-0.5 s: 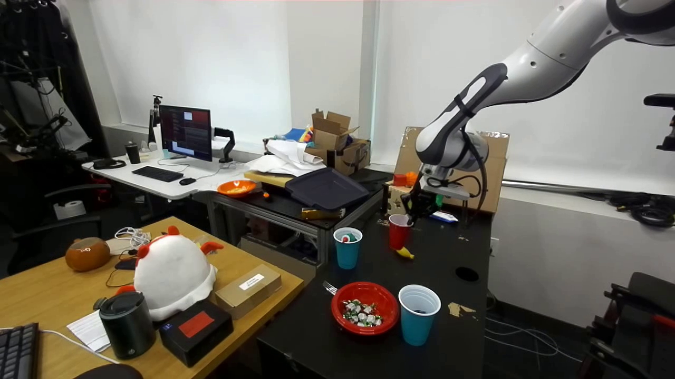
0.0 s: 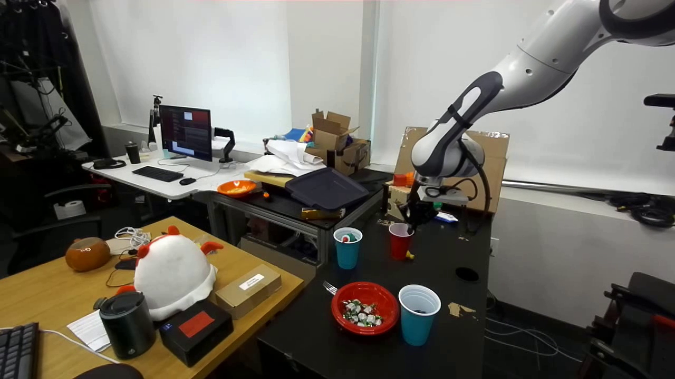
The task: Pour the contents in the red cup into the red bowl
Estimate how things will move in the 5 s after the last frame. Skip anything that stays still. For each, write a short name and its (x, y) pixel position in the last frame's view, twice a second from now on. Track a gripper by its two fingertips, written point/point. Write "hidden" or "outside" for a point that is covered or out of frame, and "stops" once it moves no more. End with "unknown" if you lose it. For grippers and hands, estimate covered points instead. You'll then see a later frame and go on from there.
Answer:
red plastic cup: (400, 241) (400, 243) (400, 245) (400, 248) (397, 251) (394, 253) stops
gripper: (412, 233)/(411, 233) (413, 239)/(412, 239) (412, 243)/(411, 243) (411, 240)/(410, 240) (410, 243)/(408, 243) (405, 245)/(404, 245) (409, 243)/(397, 242) (406, 221)/(382, 218) (409, 190)/(383, 189) (428, 163)/(403, 167) (436, 142)/(412, 148)

